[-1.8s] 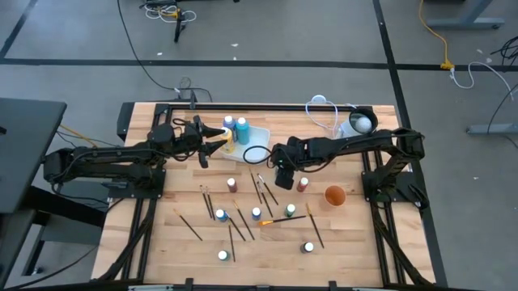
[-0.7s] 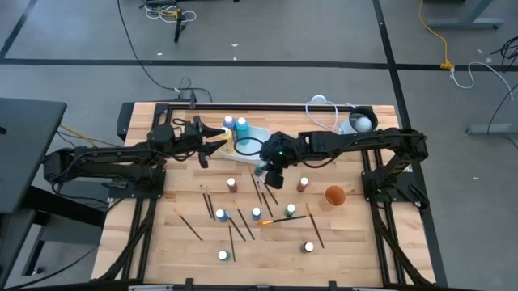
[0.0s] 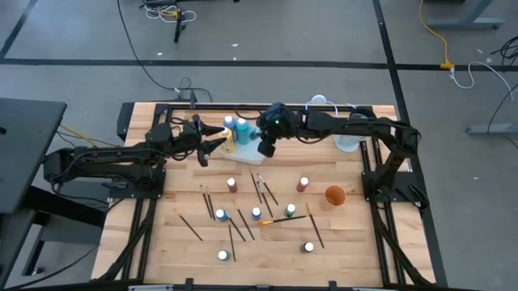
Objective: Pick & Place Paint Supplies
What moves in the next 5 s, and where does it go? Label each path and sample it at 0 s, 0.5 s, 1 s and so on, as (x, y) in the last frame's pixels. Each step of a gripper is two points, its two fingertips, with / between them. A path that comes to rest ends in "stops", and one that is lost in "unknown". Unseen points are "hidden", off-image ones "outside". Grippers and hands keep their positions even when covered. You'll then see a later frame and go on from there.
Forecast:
small maroon paint bottle: (232, 185) (232, 185) (232, 185) (232, 185) (232, 185) (232, 185) (232, 185) (234, 178) (246, 152) (261, 131) (265, 129)
robot's right gripper: (257, 133)/(259, 128) (255, 135)/(257, 130) (248, 131)/(250, 124) (244, 135)/(247, 126) (237, 164)/(237, 154) (227, 192)/(226, 182) (228, 185)/(228, 176) (228, 183)/(228, 177) (247, 138)/(250, 131) (258, 128)/(261, 123) (261, 131)/(264, 126)

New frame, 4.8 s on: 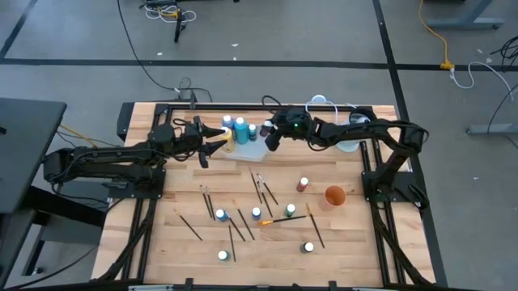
small blue paint bottle: (222, 216) (222, 216) (222, 216) (222, 216) (222, 216) (222, 216) (222, 216) (222, 216) (222, 216) (223, 214) (229, 194)
robot's left gripper: (225, 131)/(227, 141) (225, 131)/(227, 140) (225, 129)/(227, 138) (225, 129)/(227, 139) (228, 149)/(227, 159) (222, 195)/(216, 202) (227, 199)/(223, 207) (227, 201)/(223, 209) (227, 210)/(222, 223) (226, 215)/(222, 221) (234, 198)/(232, 205)
robot's right gripper: (262, 126)/(265, 121) (260, 131)/(263, 126) (255, 129)/(258, 123) (252, 127)/(256, 119) (246, 149)/(248, 139) (246, 177)/(245, 165) (246, 182)/(245, 170) (246, 182)/(245, 170) (246, 182)/(245, 170) (246, 182)/(245, 171) (249, 186)/(248, 175)

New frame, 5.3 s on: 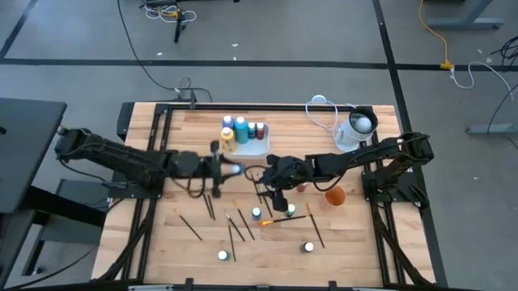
small blue paint bottle: (236, 170) (238, 149) (239, 146) (240, 144) stops
small navy paint bottle: (257, 214) (257, 214) (257, 214) (257, 214) (257, 214) (257, 214) (256, 213) (255, 212) (254, 186) (251, 144) (249, 140)
robot's left gripper: (241, 163)/(242, 171) (240, 142)/(244, 148) (238, 139)/(243, 143) (237, 133)/(244, 139) (243, 134)/(248, 139) (238, 141)/(243, 148) (235, 149)/(239, 156) stops
robot's right gripper: (257, 195)/(256, 184) (259, 194)/(258, 183) (257, 193)/(256, 182) (257, 193)/(256, 182) (257, 193)/(256, 182) (259, 211)/(254, 201) (254, 219)/(249, 209) (255, 214)/(251, 205) (245, 205)/(243, 199) (248, 139)/(251, 134) (246, 137)/(249, 133)

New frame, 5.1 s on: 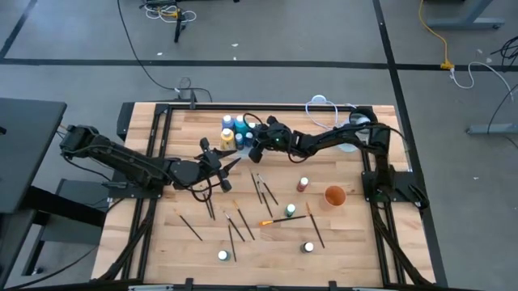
small red paint bottle: (303, 184) (303, 184) (303, 184) (303, 184) (303, 184) hidden hidden hidden (272, 181) (253, 145) (255, 133)
robot's left gripper: (237, 151)/(241, 158) (237, 151)/(240, 158) (238, 153)/(241, 160) (242, 161)/(244, 168) (242, 161)/(244, 168) (242, 161)/(244, 168) (242, 160)/(244, 168) (242, 160)/(244, 168) (242, 159)/(245, 167) (242, 157)/(245, 165) (242, 154)/(245, 162)
robot's right gripper: (245, 136)/(248, 132) (239, 136)/(242, 131) (240, 140)/(243, 132) (248, 150)/(250, 141) (274, 171)/(275, 162) (294, 181)/(296, 173) (301, 186)/(303, 178) (302, 186)/(304, 179) (273, 183)/(273, 176) (253, 140)/(255, 133) (259, 133)/(261, 127)

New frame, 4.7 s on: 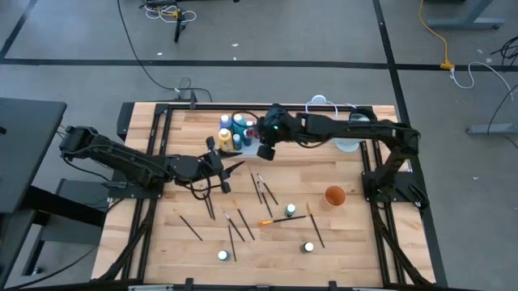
white plastic tray: (243, 141) (243, 140) (244, 140) (245, 140) (249, 138) (253, 140) (256, 142) stops
large yellow paint bottle: (226, 141) (226, 141) (227, 141) (228, 141) (234, 141) (237, 142) (240, 143) stops
large periwinkle paint bottle: (226, 127) (226, 127) (227, 128) (228, 128) (232, 128) (235, 129) (239, 130) (243, 132) stops
large turquoise paint bottle: (239, 127) (240, 128) (240, 128) (241, 128) (245, 127) (248, 129) (253, 131) (257, 133) stops
small blue paint bottle: (237, 142) (238, 142) (238, 141) (240, 141) (244, 140) (247, 141) (250, 143) stops
small navy paint bottle: (247, 138) (249, 143) (250, 144) (251, 144) (254, 143) (257, 145) (260, 146) (264, 148) hidden hidden hidden
robot's left gripper: (242, 154)/(245, 161) (242, 154)/(245, 162) (242, 154)/(245, 162) (242, 154)/(245, 162) (242, 150)/(244, 158) (242, 149)/(244, 156) (242, 149)/(244, 156) (242, 149)/(244, 156) (242, 149)/(244, 156) (243, 151)/(245, 159) (231, 145)/(235, 153)
robot's right gripper: (256, 135)/(258, 129) (261, 133)/(263, 127) (261, 132)/(263, 126) (265, 132)/(266, 126) (271, 139)/(270, 133) (275, 152)/(274, 146) (276, 158)/(275, 151) (277, 157)/(275, 149) (277, 154)/(275, 145) (270, 157)/(267, 145) (257, 155)/(255, 144)

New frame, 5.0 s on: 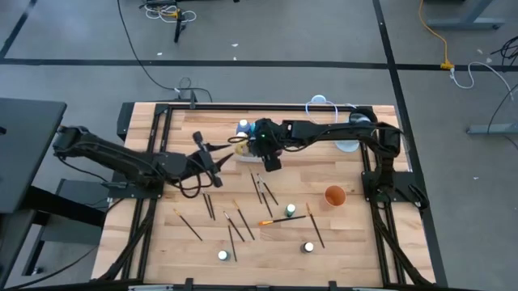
robot's left gripper: (230, 145)/(233, 152) (225, 141)/(228, 149) (225, 141)/(228, 148) (224, 141)/(228, 148) (226, 144)/(229, 151) (226, 144)/(229, 152) (233, 191)/(230, 199) (226, 245)/(219, 252) (231, 250)/(223, 261) stops
robot's right gripper: (258, 155)/(255, 143) (263, 156)/(261, 145) (265, 154)/(263, 144) (267, 160)/(264, 150) (264, 160)/(261, 150) (266, 161)/(264, 152) (266, 182)/(265, 172) (262, 216)/(260, 205) (262, 233)/(259, 222) stops

